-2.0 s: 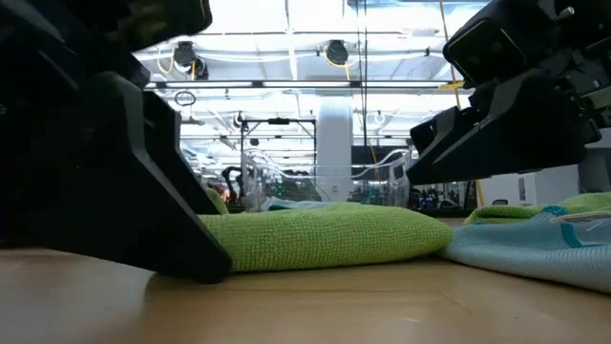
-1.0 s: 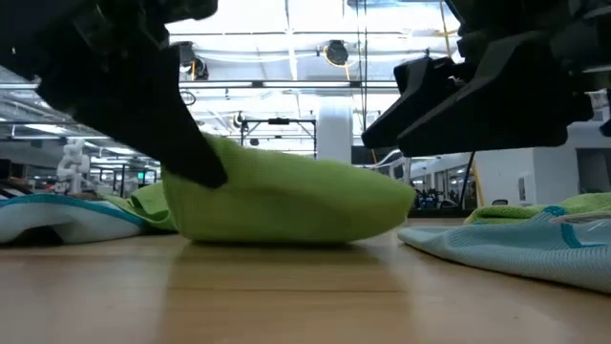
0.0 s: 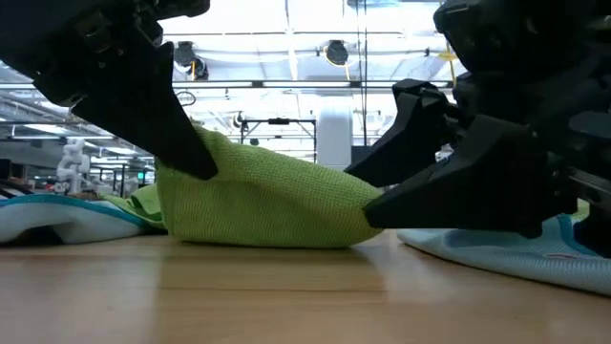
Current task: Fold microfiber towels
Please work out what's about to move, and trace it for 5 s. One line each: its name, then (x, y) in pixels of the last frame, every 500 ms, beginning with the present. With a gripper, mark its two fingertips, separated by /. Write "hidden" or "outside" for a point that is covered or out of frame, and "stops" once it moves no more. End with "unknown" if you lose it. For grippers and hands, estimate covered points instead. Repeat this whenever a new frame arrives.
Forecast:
green microfiber towel: (265, 196) (267, 194) (275, 155) (266, 148) (234, 140) (197, 193) (191, 213) (189, 215) (197, 216) (213, 213) (217, 215)
robot's left gripper: (213, 173)/(213, 173) (216, 167)/(216, 168) (195, 118)/(194, 115) (161, 127)/(161, 126) (132, 61)/(130, 58) (114, 168)/(113, 167) (142, 193)/(142, 194) (159, 175)/(164, 177) (215, 145)/(225, 144) (251, 228)/(260, 233) (240, 130)/(247, 126)
robot's right gripper: (358, 225)/(339, 194) (341, 223)/(336, 208) (404, 124)/(401, 124) (378, 64)/(376, 65) (358, 10)/(357, 12) (300, 156)/(299, 157) (301, 193)/(300, 194) (315, 182)/(313, 189) (376, 162)/(356, 168) (395, 136)/(368, 144) (426, 139)/(380, 126)

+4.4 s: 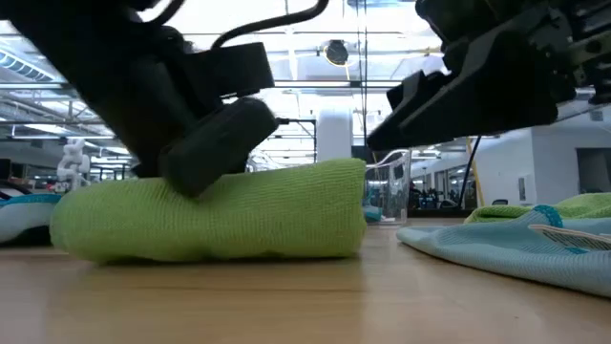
green microfiber towel: (212, 213) (216, 215) (215, 215) (219, 215) (226, 216) (236, 218) (281, 160) (297, 124) (294, 122) (286, 157) (297, 173)
light blue towel with tag: (527, 248) (527, 248) (527, 250) (529, 253) (531, 262) (528, 255) (529, 247) stops
robot's left gripper: (250, 235)/(259, 241) (250, 123)/(257, 120) (195, 207)/(202, 209) (193, 239)/(199, 245) (202, 239)/(209, 244) (199, 218)/(205, 222) (208, 85)/(214, 84) (209, 79)/(215, 77) stops
robot's right gripper: (395, 143)/(369, 150) (429, 146)/(387, 138) (401, 220)/(331, 166) (364, 255)/(315, 195) (338, 295)/(292, 231) (318, 260)/(313, 254) (320, 129)/(319, 128) (321, 68)/(321, 67) (304, 103)/(304, 102) (295, 140)/(295, 139) (310, 164)/(310, 163)

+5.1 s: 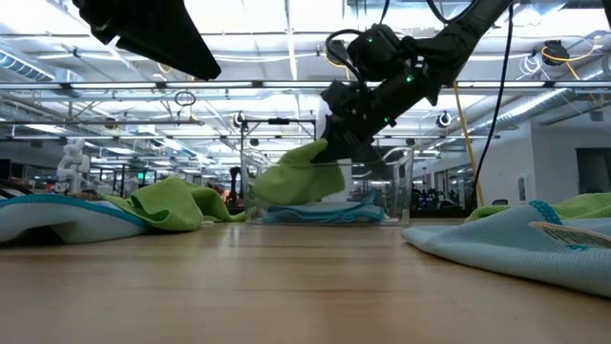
green microfiber towel: (301, 176) (310, 175) (317, 178) (324, 189) (326, 190) (326, 191) (329, 196) (331, 200) (332, 201) (332, 201) (326, 201)
robot's left gripper: (212, 76)/(219, 74) (213, 76)/(220, 75) (213, 76)/(220, 75) (219, 81)/(226, 81) (229, 76)/(236, 77) (239, 63)/(246, 63) (241, 62)/(247, 62) (247, 56)/(254, 56) (250, 54)/(256, 54) (256, 55)/(263, 54) (262, 52)/(269, 52)
robot's right gripper: (312, 162)/(311, 161) (325, 161)/(323, 157) (338, 167)/(329, 157) (362, 138)/(352, 140) (331, 128)/(332, 131) (332, 177)/(332, 177) (336, 174)/(336, 174) (306, 185)/(306, 185) (304, 187)/(304, 187) (347, 187)/(347, 187) (347, 187)/(347, 187)

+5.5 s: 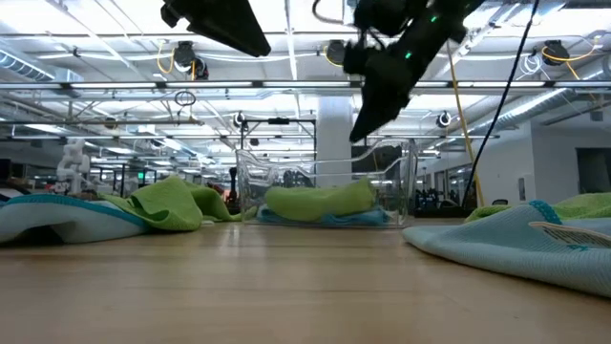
robot's left gripper: (262, 52)/(269, 52) (266, 56)/(273, 55) (270, 55)/(277, 54) (270, 55)/(277, 53) (270, 55)/(277, 54) (224, 101)/(234, 100) (147, 180)/(149, 191) (119, 187)/(106, 202) (121, 183)/(103, 200) (117, 191)/(101, 203) (127, 195)/(118, 202)
robot's right gripper: (354, 141)/(354, 141) (379, 129)/(379, 129) (387, 160)/(387, 160) (385, 168)/(385, 168) (383, 170)/(383, 170) (400, 122)/(400, 122) (458, 149)/(458, 149) (500, 141)/(500, 141) (499, 123)/(499, 123) (515, 88)/(515, 88) (509, 86)/(509, 86)

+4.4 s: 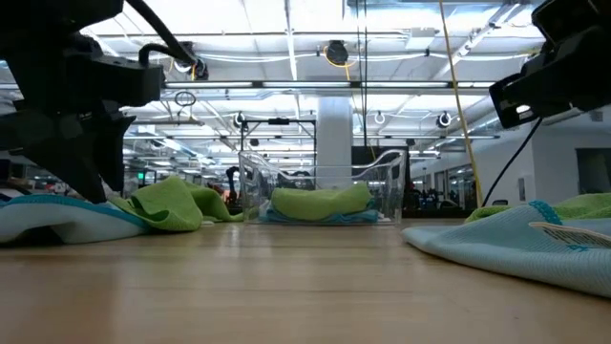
green microfiber towel: (174, 204) (175, 204) (179, 204) (207, 171) (220, 158) (228, 153) (235, 147) (252, 144) (273, 144) (309, 160) (352, 166)
robot's left gripper: (117, 190)/(100, 203) (126, 193)/(113, 204) (136, 189)/(135, 190) (212, 85)/(212, 85) (248, 31)/(248, 30) outside outside outside outside outside outside
robot's right gripper: (511, 93)/(511, 93) (510, 87)/(510, 87) (494, 92)/(494, 92) (468, 87)/(468, 87) (451, 99)/(451, 99) (458, 111)/(458, 111) outside outside outside outside outside

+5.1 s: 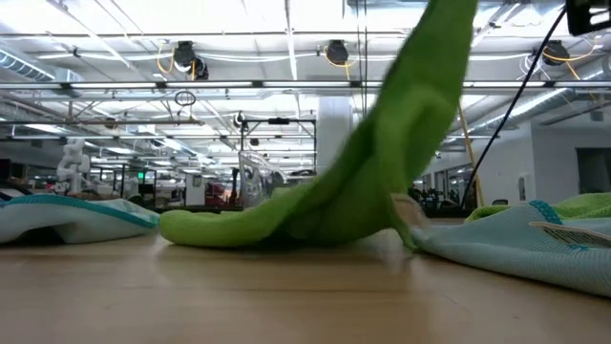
green microfiber towel: (358, 167) (373, 177) (378, 177) (373, 175) (371, 166) (395, 154) (394, 153) (395, 154) (393, 152) (358, 121) (376, 151)
light blue towel with tag: (529, 246) (529, 246) (529, 246) (529, 246) (529, 246) (529, 246) (529, 246) (529, 247) (531, 242) (533, 170) (576, 223)
robot's right gripper: outside outside outside outside/(493, 13) (515, 12)/(479, 48) (474, 108)/(458, 131) (481, 155)/(457, 175) (434, 201)/(435, 206) (435, 217)/(435, 217) (424, 82)/(424, 82) (488, 46)/(487, 47)

